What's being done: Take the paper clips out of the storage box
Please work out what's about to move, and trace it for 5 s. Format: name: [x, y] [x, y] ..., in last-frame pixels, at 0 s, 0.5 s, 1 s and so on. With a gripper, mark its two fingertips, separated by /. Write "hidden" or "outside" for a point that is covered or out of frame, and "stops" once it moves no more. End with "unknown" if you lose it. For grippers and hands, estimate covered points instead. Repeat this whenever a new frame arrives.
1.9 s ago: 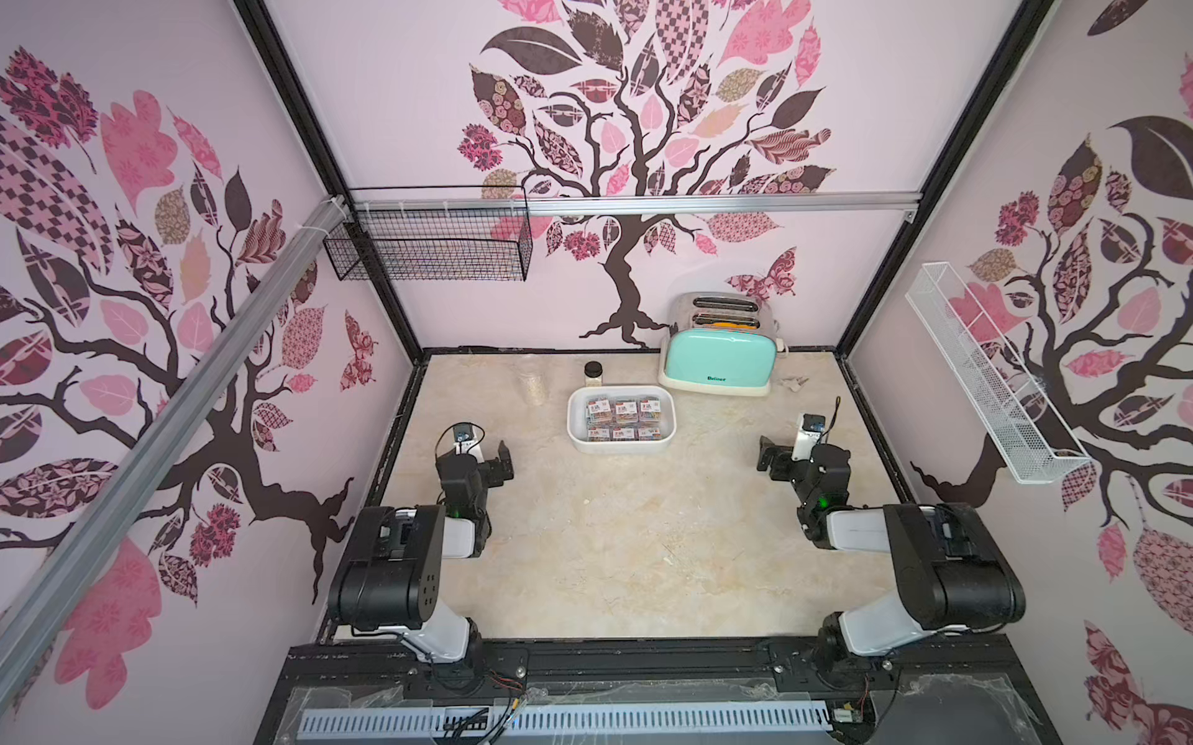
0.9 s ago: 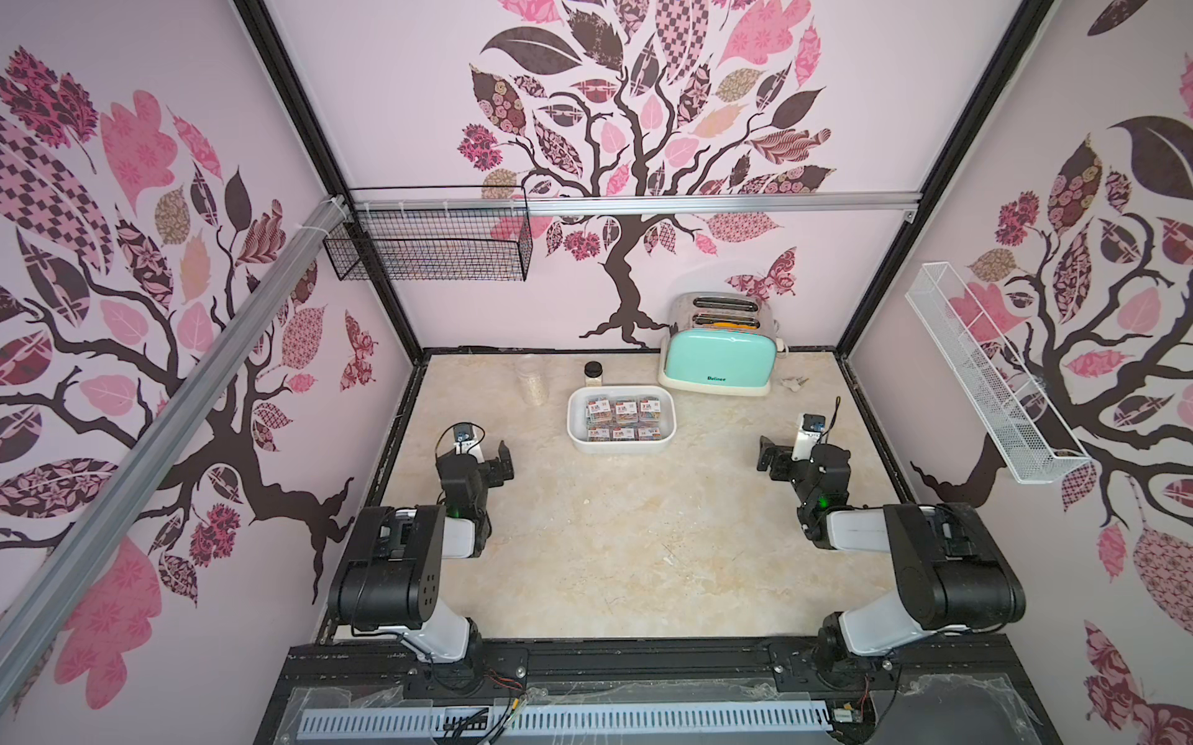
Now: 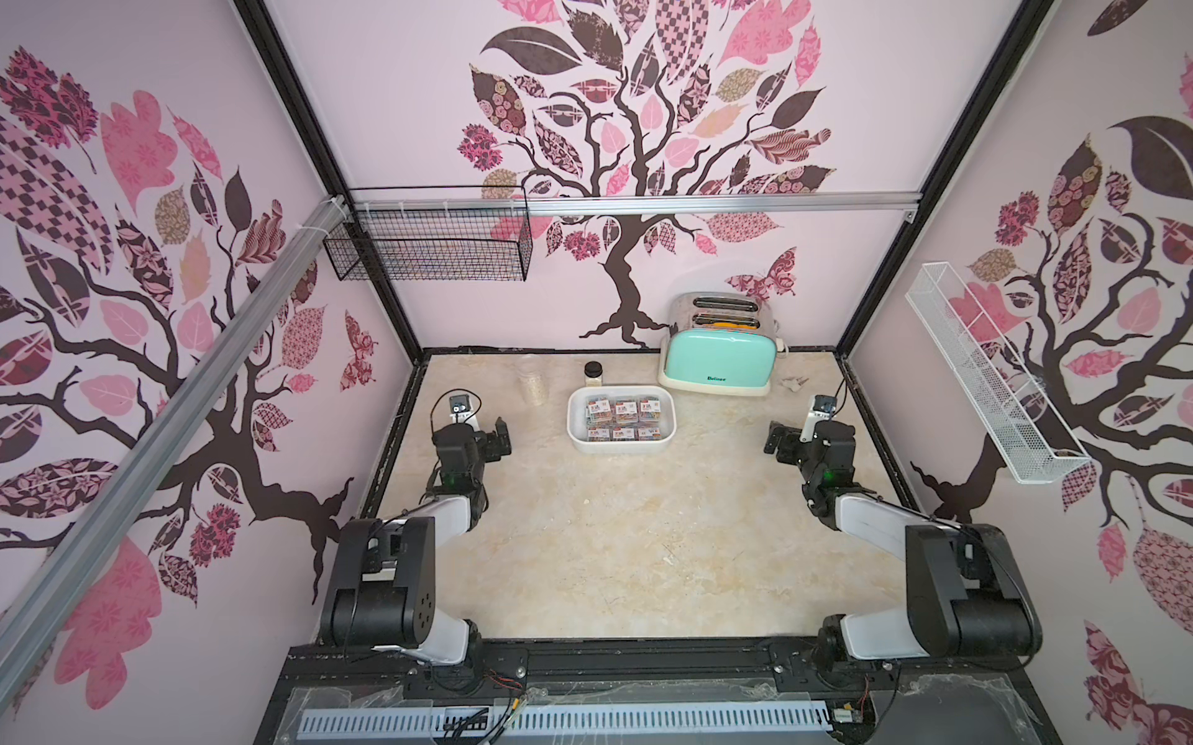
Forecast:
robot's left gripper: [455, 424]/[499, 418] [463, 380]/[508, 373] [495, 388]/[540, 380] [504, 400]/[550, 393] [499, 415]/[545, 408] [503, 420]/[547, 412] [506, 423]/[549, 416] stops
robot's right gripper: [773, 423]/[816, 432] [763, 400]/[803, 417] [701, 395]/[741, 406] [650, 384]/[687, 388] [638, 397]/[670, 398] [634, 396]/[662, 396] [636, 401]/[663, 401] stops

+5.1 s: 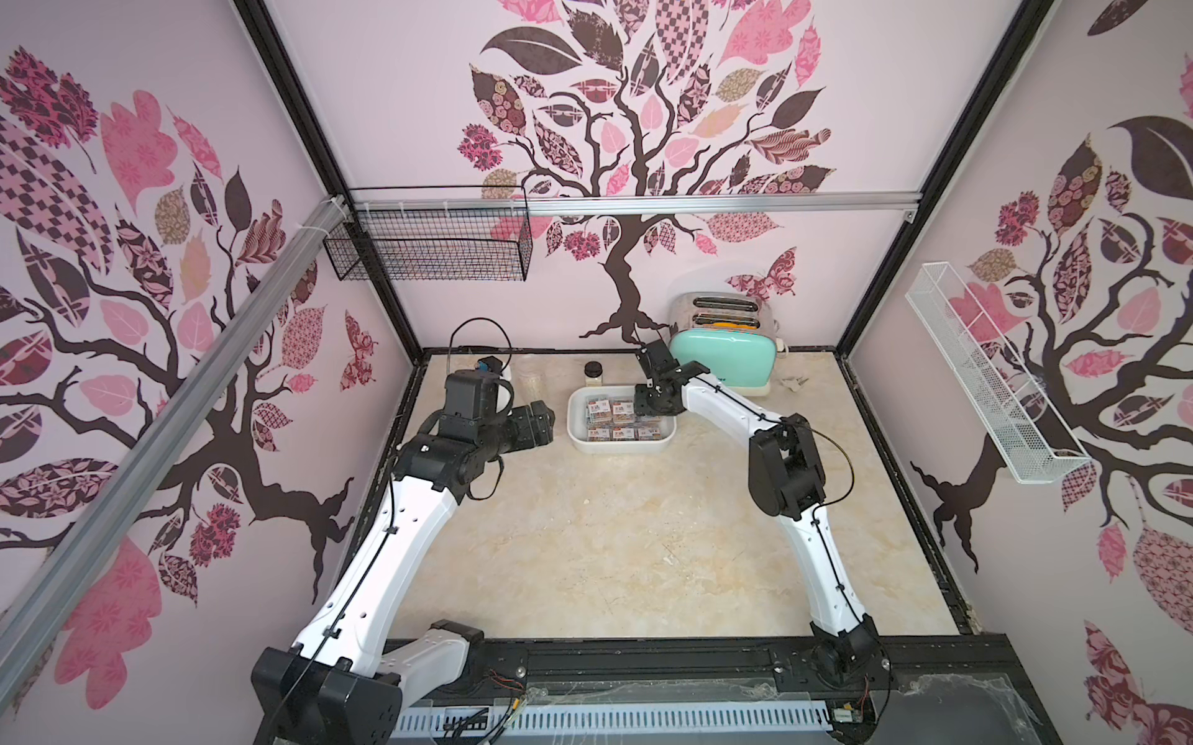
clear paper clip box: [651, 412] [655, 435] [659, 459] [661, 481] [658, 496] stops
robot's left gripper: [513, 423]/[554, 416] [512, 421]/[553, 414] [514, 424]/[555, 417] [520, 428]/[562, 423] [527, 431]/[568, 427] [527, 433]/[568, 429] [527, 433]/[569, 429] [525, 434]/[571, 429] [526, 421]/[572, 416] [547, 407]/[584, 402] [572, 403]/[599, 399]
robot's right gripper: [638, 405]/[658, 405] [642, 397]/[662, 398] [646, 435]/[668, 434] [654, 482]/[676, 482] [646, 494]/[668, 494] [644, 495]/[666, 495] [642, 495]/[667, 495] [642, 495]/[669, 495] [632, 463]/[675, 458] [653, 429]/[696, 427] [661, 436]/[705, 434]

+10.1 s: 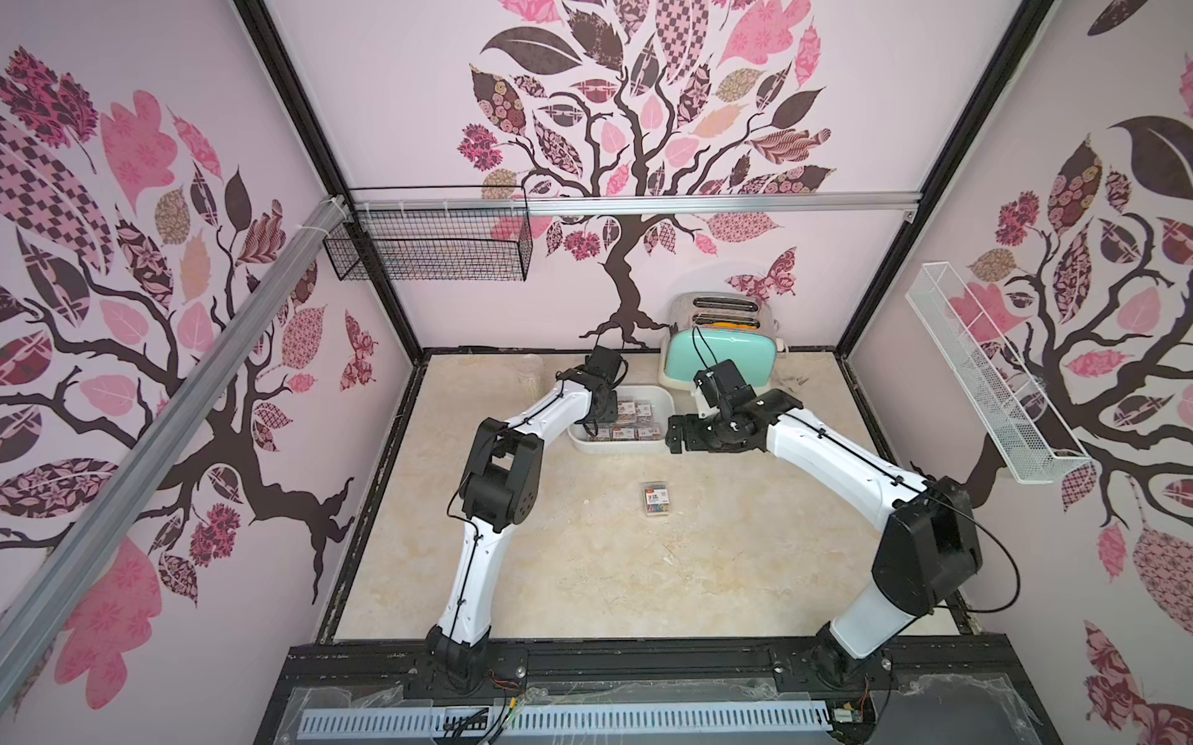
clear paper clip box: [598, 412] [598, 412] [601, 412] [602, 409] [602, 406] hidden hidden [622, 500] stops
robot's left gripper: [585, 411]/[604, 410] [582, 412]/[606, 411] [585, 408]/[605, 407] [585, 409]/[604, 408] [588, 397]/[608, 395] [578, 426]/[601, 424] [598, 478]/[621, 478] [610, 499]/[632, 499] [617, 504]/[638, 504] stops

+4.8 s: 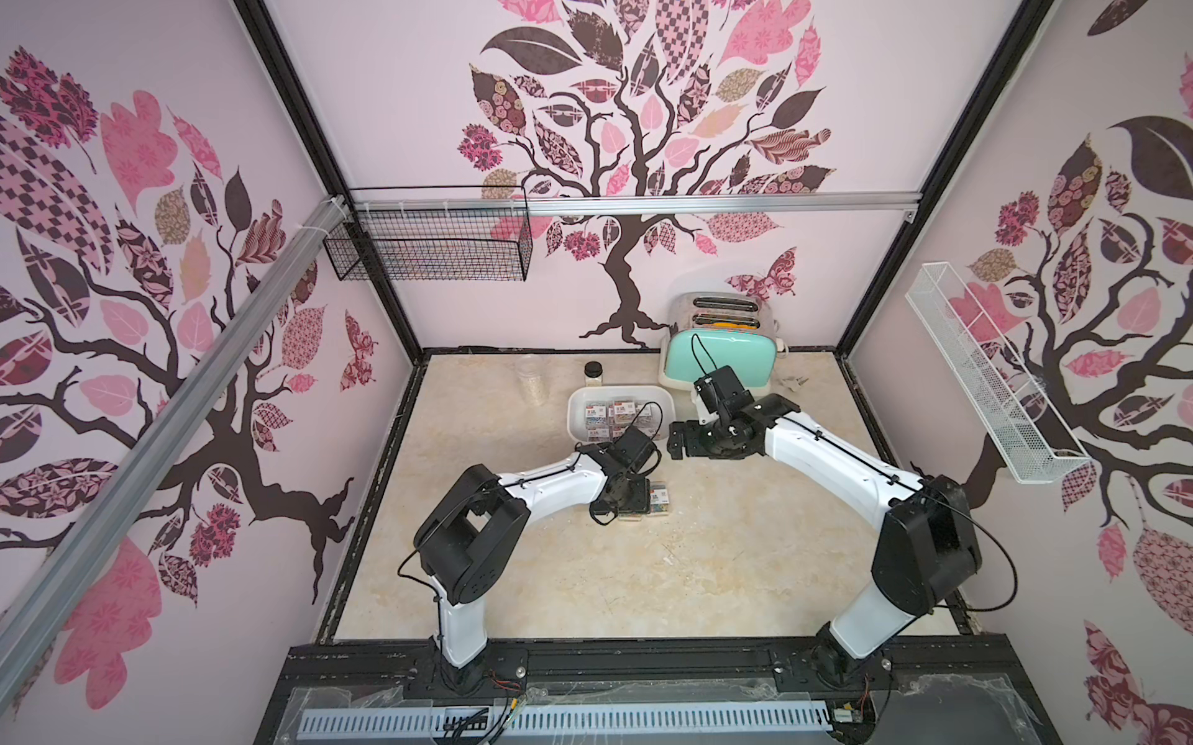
robot's left gripper: [614, 505]/[643, 504] [602, 484]/[641, 485] [560, 457]/[608, 455] [545, 461]/[594, 460] [539, 462]/[588, 461] stops
robot's right gripper: [669, 447]/[712, 448] [661, 436]/[703, 437] [635, 418]/[670, 418] [616, 412]/[650, 409] [609, 418]/[643, 412] [609, 417]/[640, 410] [607, 415]/[634, 409] [611, 414]/[631, 409] [611, 413]/[631, 408] [621, 399]/[642, 395] [658, 440]/[680, 436]

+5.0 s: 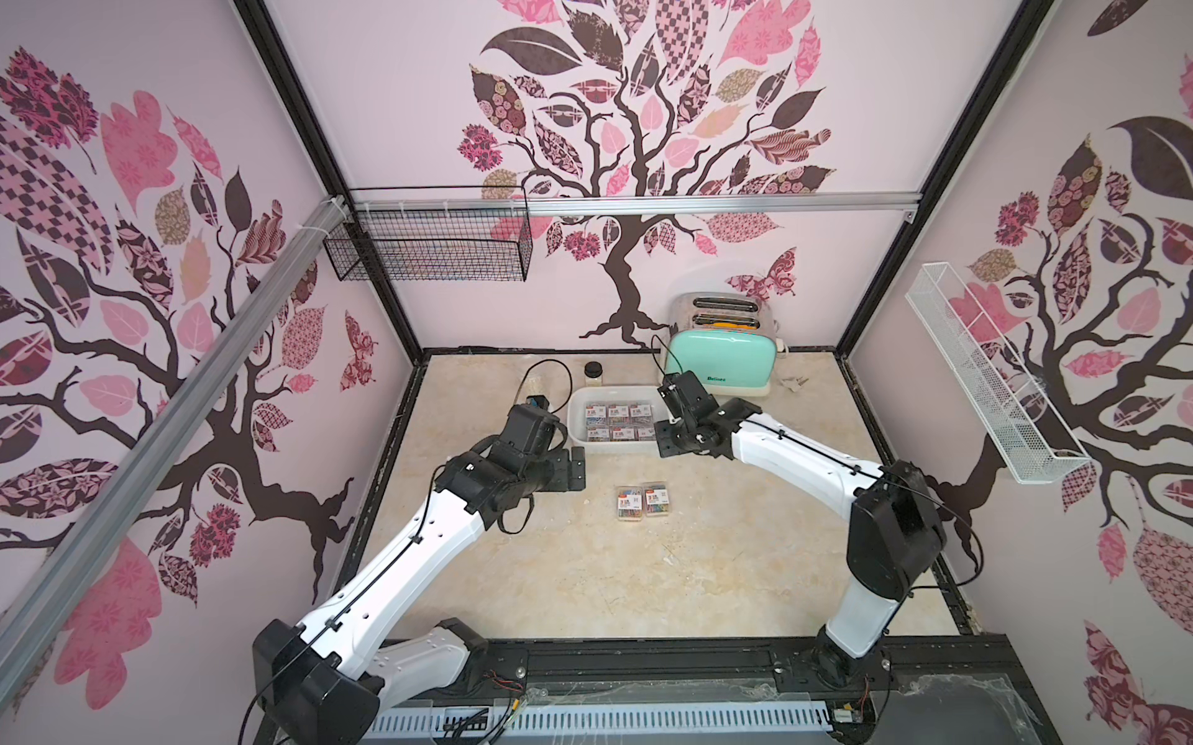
robot's right gripper: [658, 440]/[680, 436] [672, 479]/[694, 476] [669, 488]/[691, 486] [669, 496]/[691, 494] [669, 501]/[692, 499] [668, 503]/[696, 500] [668, 495]/[697, 493] [636, 434]/[664, 429] [625, 415]/[653, 411] stops

